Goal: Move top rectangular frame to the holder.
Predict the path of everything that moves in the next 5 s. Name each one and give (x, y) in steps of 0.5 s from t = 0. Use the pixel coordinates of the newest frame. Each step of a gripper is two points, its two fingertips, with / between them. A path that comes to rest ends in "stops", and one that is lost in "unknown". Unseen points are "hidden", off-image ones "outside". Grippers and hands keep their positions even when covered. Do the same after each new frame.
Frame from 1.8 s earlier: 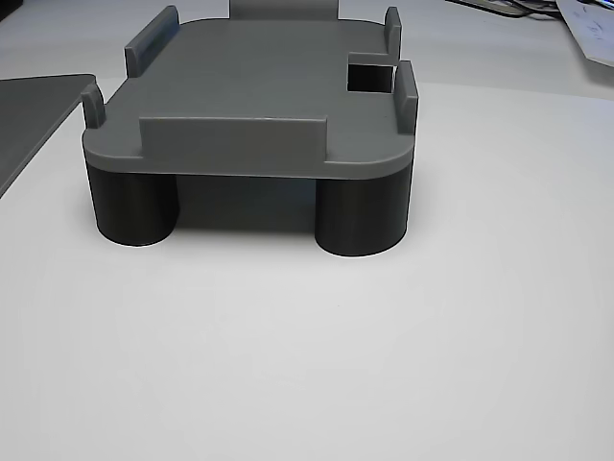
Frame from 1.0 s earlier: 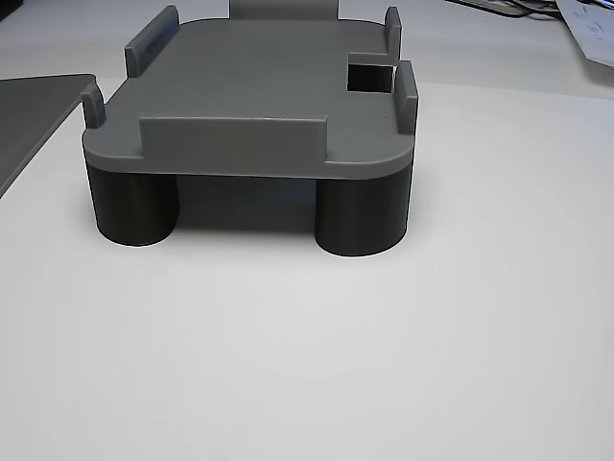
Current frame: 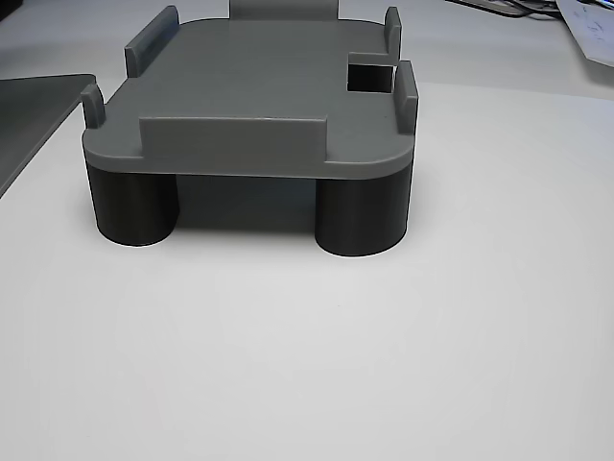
rectangular frame with adhesive tape: hidden hidden hidden (242, 3) (253, 11) (261, 20) (260, 32) (260, 46) (260, 60) (260, 74) (260, 74)
black robot gripper: outside outside outside (121, 22)/(141, 18) (117, 40)/(138, 36) (114, 57)/(135, 54) (111, 71)/(133, 67) (100, 77)/(137, 72) (84, 77)/(144, 71) (68, 77)/(151, 70) outside

